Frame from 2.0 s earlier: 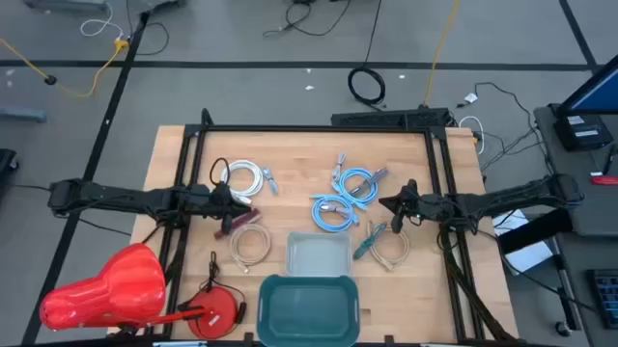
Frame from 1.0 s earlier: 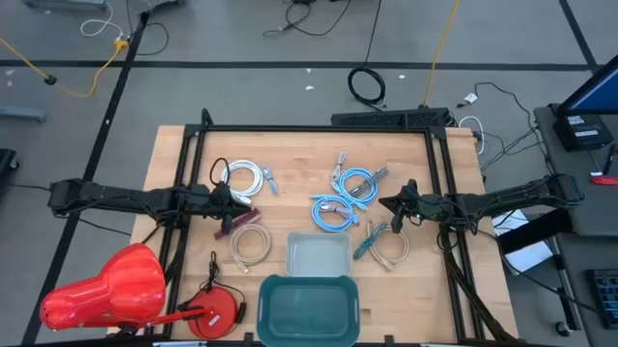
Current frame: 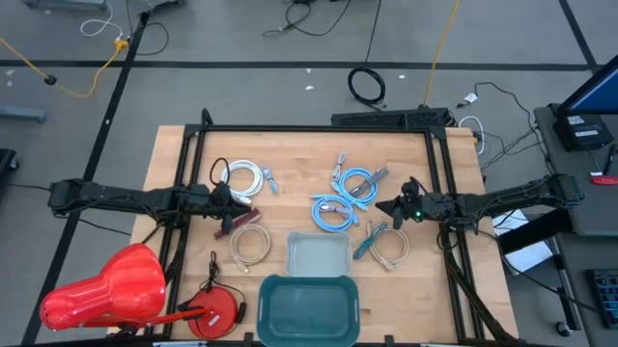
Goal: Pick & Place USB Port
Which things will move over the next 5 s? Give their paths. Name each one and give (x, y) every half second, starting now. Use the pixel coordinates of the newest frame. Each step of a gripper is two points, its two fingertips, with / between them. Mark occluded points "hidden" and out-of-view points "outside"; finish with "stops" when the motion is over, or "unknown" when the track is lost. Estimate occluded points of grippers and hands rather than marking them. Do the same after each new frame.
light blue box cutter: (270, 180) (270, 180) (270, 180) (270, 180) (270, 180) (270, 180) (270, 180) hidden hidden hidden (280, 168)
robot's left gripper: (251, 210)/(251, 211) (251, 210)/(251, 211) (249, 175)/(249, 175) (180, 108)/(178, 109) (243, 158)/(243, 160) (258, 151)/(259, 152) (265, 181)/(271, 183) (265, 185)/(276, 189) (271, 183)/(280, 186) (269, 185)/(277, 187) (274, 189)/(275, 190)
robot's right gripper: (377, 206)/(377, 206) (377, 195)/(377, 195) (400, 159)/(400, 159) (403, 155)/(403, 155) (392, 166)/(392, 166) (368, 180)/(372, 169) (346, 190)/(352, 177) (344, 188)/(349, 175) (343, 190)/(349, 178) (340, 190)/(345, 177) (339, 193)/(344, 180)

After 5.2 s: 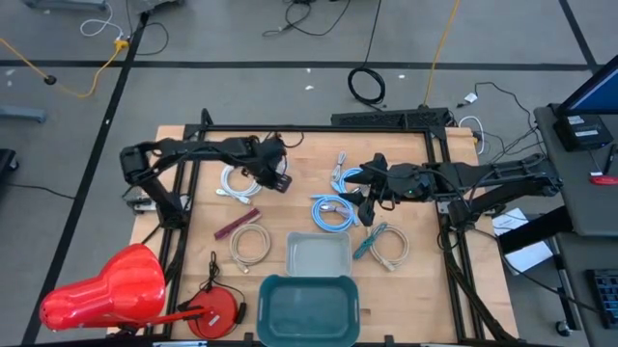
light blue box cutter: (280, 168) (295, 196) (309, 224) (318, 244) (317, 251) (317, 256) stops
coiled beige cable: (388, 246) (388, 246) (388, 246) (388, 246) (388, 246) (388, 246) (388, 246) (388, 246) (388, 246) (387, 242) (386, 232)
robot's left gripper: (277, 190)/(278, 191) (277, 240)/(277, 240) (303, 243)/(303, 244) (302, 248)/(302, 250) (304, 237)/(302, 246) (294, 192)/(297, 201) (235, 154)/(244, 161) (245, 176)/(252, 181) (250, 177)/(257, 183) (257, 178)/(264, 184) (257, 180)/(264, 186)
robot's right gripper: (339, 193)/(344, 180) (339, 187)/(345, 175) (370, 173)/(380, 165) (383, 174)/(394, 167) (380, 174)/(391, 167) (350, 195)/(357, 184) (335, 199)/(341, 187) (356, 193)/(364, 182) (393, 225)/(402, 216) (402, 235)/(410, 226) (401, 235)/(403, 234)

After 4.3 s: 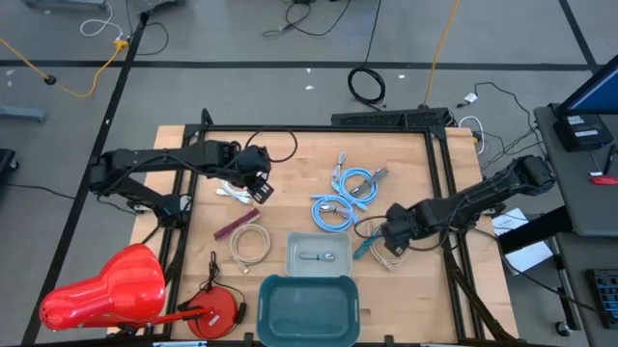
coiled beige cable: (388, 246) (386, 236) (384, 227) (379, 211) (357, 190) (333, 192) (323, 210) (314, 229) (315, 254) (322, 285) (333, 307)
teal box cutter: (370, 241) (365, 238) (361, 234) stops
robot's left gripper: (255, 178)/(262, 184) (257, 179)/(264, 186) (259, 179)/(266, 185) (274, 176)/(281, 180) (314, 183)/(312, 183) (321, 184)/(320, 184) (320, 182)/(320, 182) (297, 213)/(296, 213) (297, 280)/(298, 281) (323, 327)/(325, 328) (326, 313)/(329, 314)
robot's right gripper: (400, 236)/(409, 227) (399, 238)/(407, 232) (401, 227)/(402, 226) (396, 195)/(398, 194) (384, 171)/(386, 170) (350, 169)/(352, 168) (342, 171)/(344, 169) (358, 187)/(361, 177) (379, 207)/(381, 196) (378, 238)/(378, 227) (379, 246)/(378, 234)

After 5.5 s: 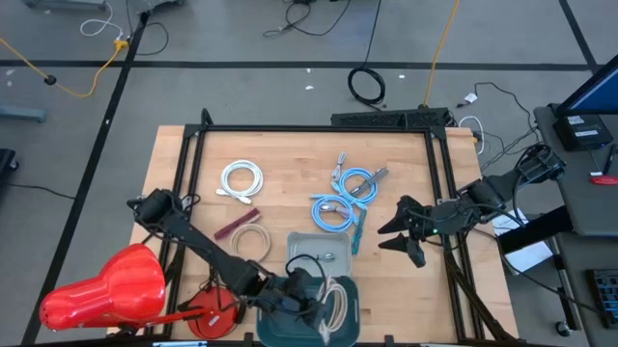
grey box cutter: (369, 182) (369, 182) (369, 182) (369, 182) (369, 182) (369, 182) hidden hidden hidden (355, 239) hidden
robot's left gripper: (324, 313)/(327, 315) (318, 309)/(325, 313) (317, 274)/(323, 278) (299, 237)/(305, 242) (287, 247)/(293, 254) (277, 251)/(283, 258) (274, 252)/(281, 259) (273, 252)/(279, 259) (267, 240)/(274, 247) (250, 219)/(259, 224) (250, 219)/(258, 224)
robot's right gripper: (378, 244)/(378, 232) (377, 242)/(378, 230) (377, 236)/(378, 224) (370, 213)/(376, 203) (360, 198)/(362, 187) (366, 189)/(366, 178) (367, 189)/(367, 181) (366, 182)/(366, 182) (356, 196)/(356, 196) (343, 235)/(343, 235) (365, 232)/(365, 229)

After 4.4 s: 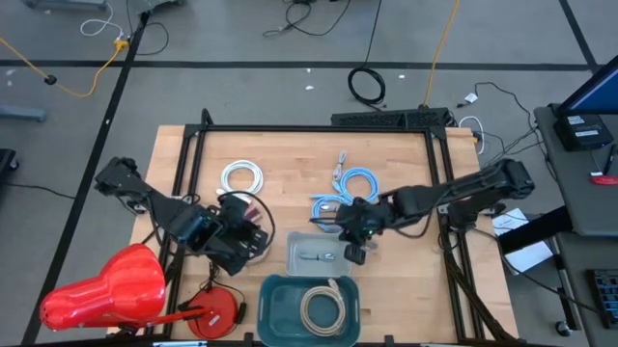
grey box cutter: (355, 239) hidden hidden hidden (357, 238) (358, 238) (371, 230) (360, 234) (342, 243) (325, 251) (321, 254)
robot's left gripper: (251, 221)/(259, 226) (250, 219)/(258, 224) (250, 220)/(258, 225) (249, 221)/(258, 227) (249, 222)/(257, 227) (248, 225)/(256, 230) (247, 224)/(255, 229) (246, 219)/(255, 224) (240, 223)/(249, 228) stops
robot's right gripper: (340, 237)/(340, 237) (361, 230)/(361, 229) (362, 239)/(365, 225) (355, 238)/(359, 224) (352, 243)/(356, 230) (351, 241)/(353, 235) (364, 228)/(365, 227) (333, 227)/(333, 226) (325, 252)/(325, 251) (313, 250)/(313, 249) (313, 253)/(313, 252)

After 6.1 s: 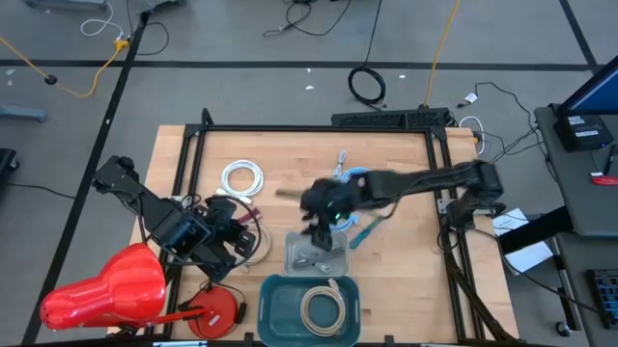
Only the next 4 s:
coiled blue cable: (356, 187) (356, 187) (356, 187) (356, 187) (354, 186) (353, 185) (354, 182) (358, 178) (351, 175)
robot's right gripper: (302, 232)/(304, 220) (351, 188)/(356, 178) (347, 192)/(353, 184) (350, 194)/(355, 187) (346, 202)/(350, 195) (347, 197)/(350, 191) (351, 195)/(351, 194) (353, 190)/(354, 189) (347, 192)/(348, 191)

